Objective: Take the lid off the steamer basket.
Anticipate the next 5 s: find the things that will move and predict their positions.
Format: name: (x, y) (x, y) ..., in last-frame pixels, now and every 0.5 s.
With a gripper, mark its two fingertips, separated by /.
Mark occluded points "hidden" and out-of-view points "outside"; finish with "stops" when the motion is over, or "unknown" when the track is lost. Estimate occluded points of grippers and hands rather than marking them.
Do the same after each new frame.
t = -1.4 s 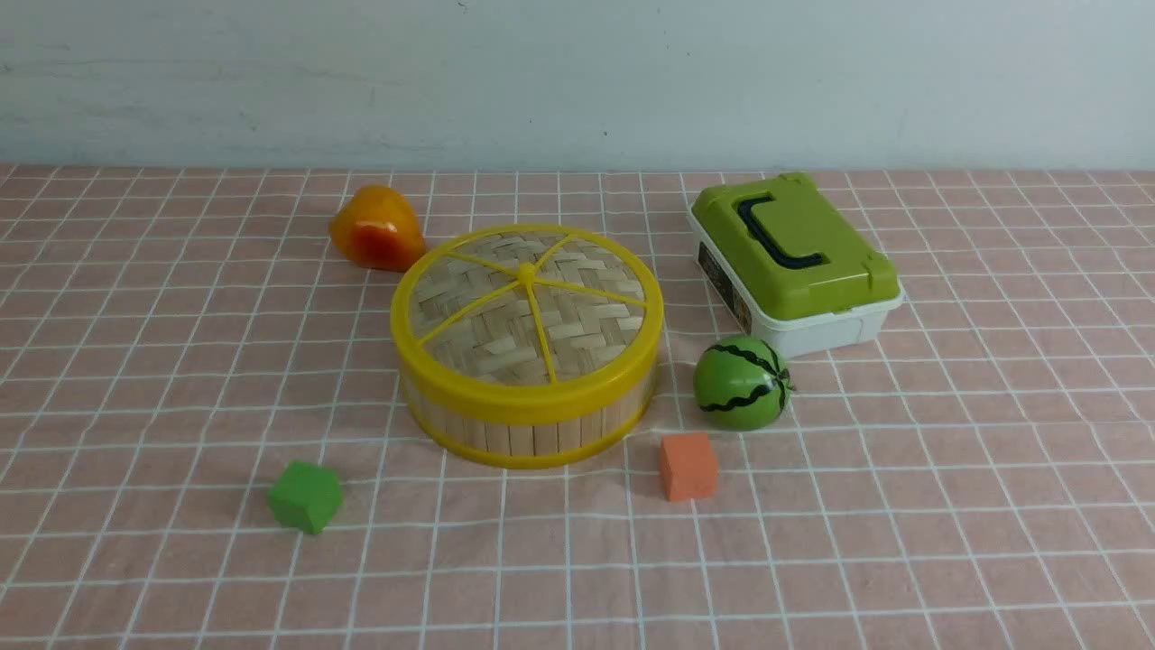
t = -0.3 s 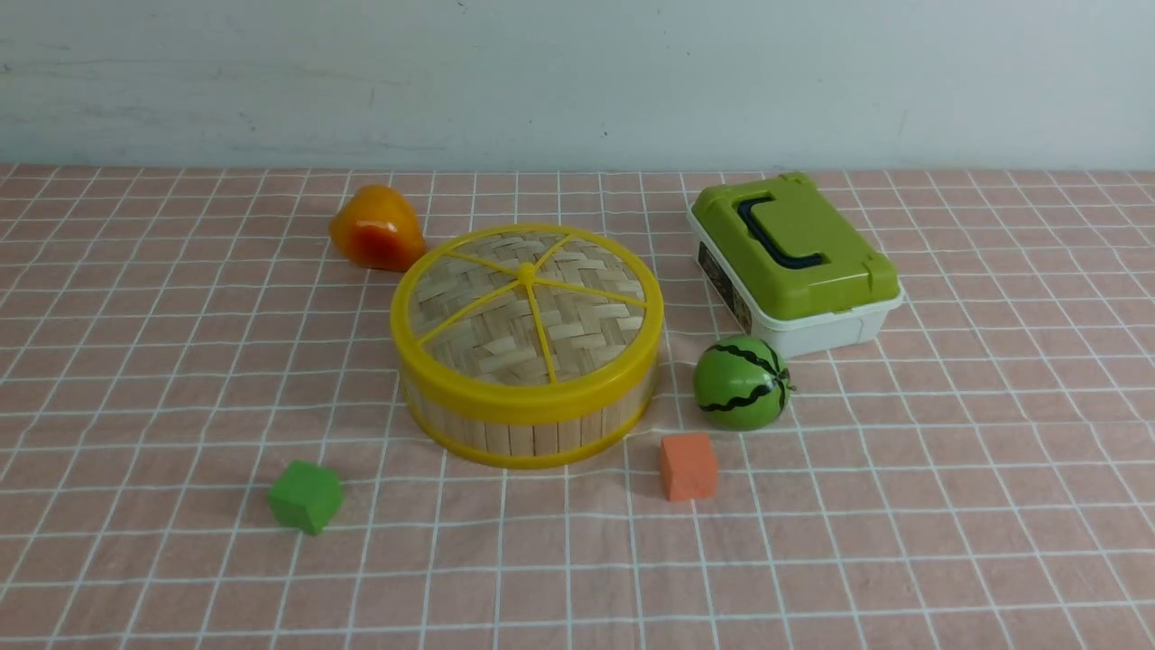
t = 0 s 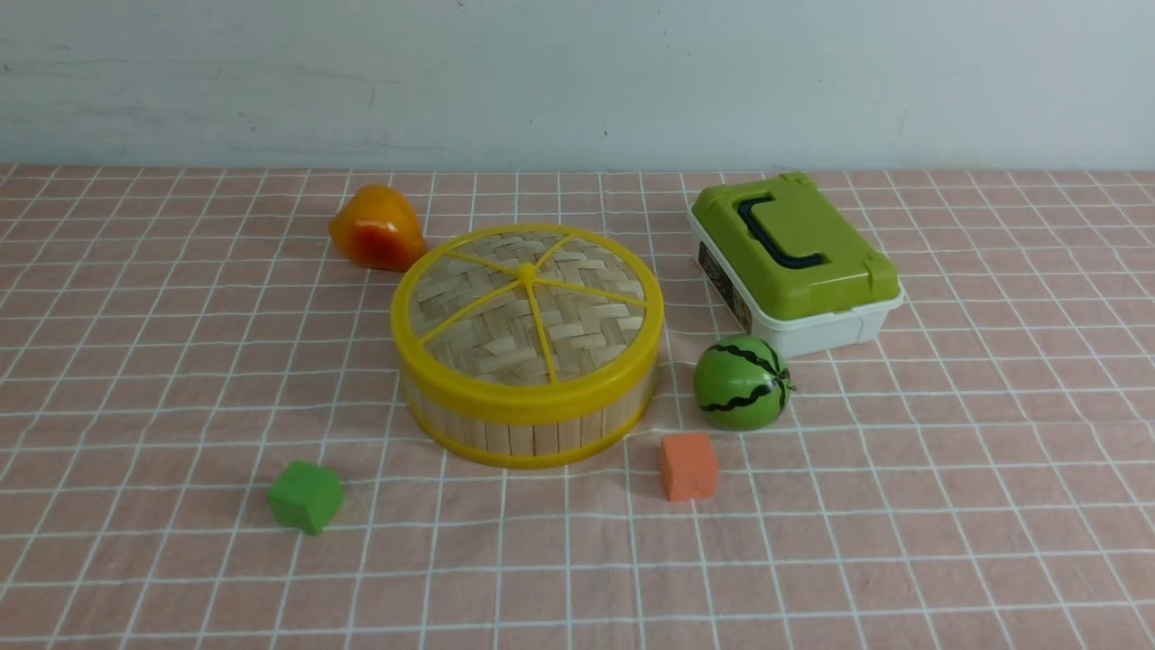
yellow-rimmed woven steamer lid: (527, 314) (527, 314) (527, 314) (527, 314) (527, 314) (527, 314) (527, 314) (527, 314) (527, 314) (477, 270) (199, 146)
robot's left gripper: outside outside outside outside (212, 227)/(212, 227) (450, 204)/(450, 204) (528, 222)/(562, 230) (515, 251)/(561, 261) (526, 267)/(544, 271) (512, 173)/(528, 176) (191, 79)/(210, 81)

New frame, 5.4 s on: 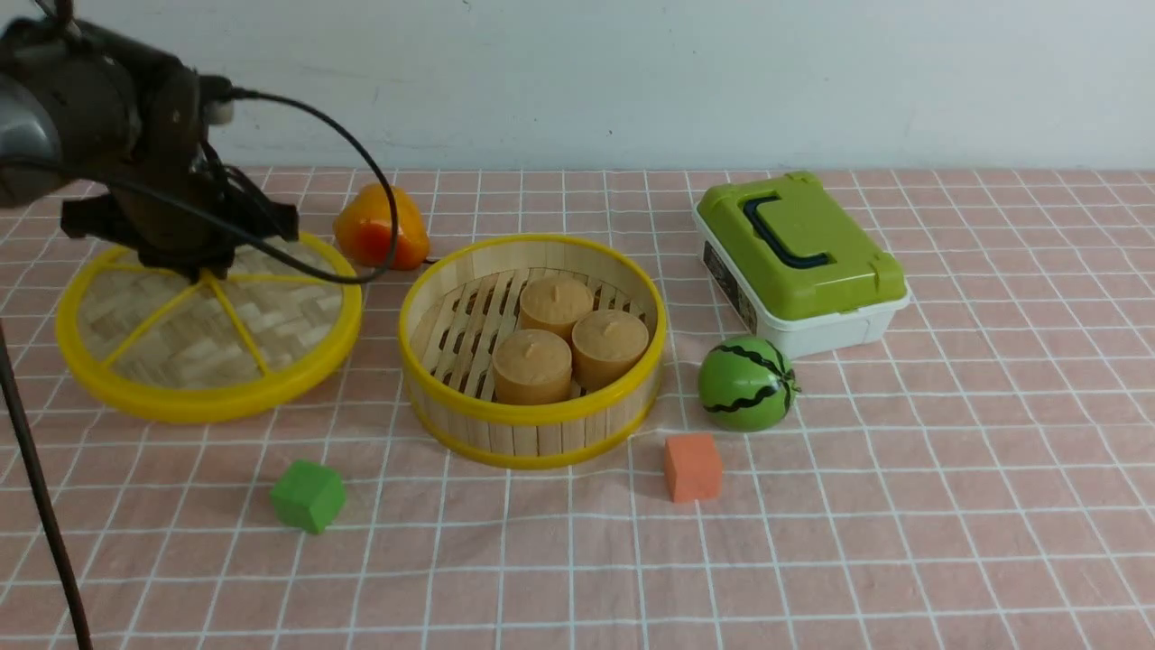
yellow-rimmed woven steamer lid: (209, 323) (232, 344) (251, 361) stops
robot's left gripper: (200, 263)/(217, 263) (230, 312)/(261, 310) outside outside (27, 511)/(27, 511) (2, 638)/(2, 638) outside outside stops

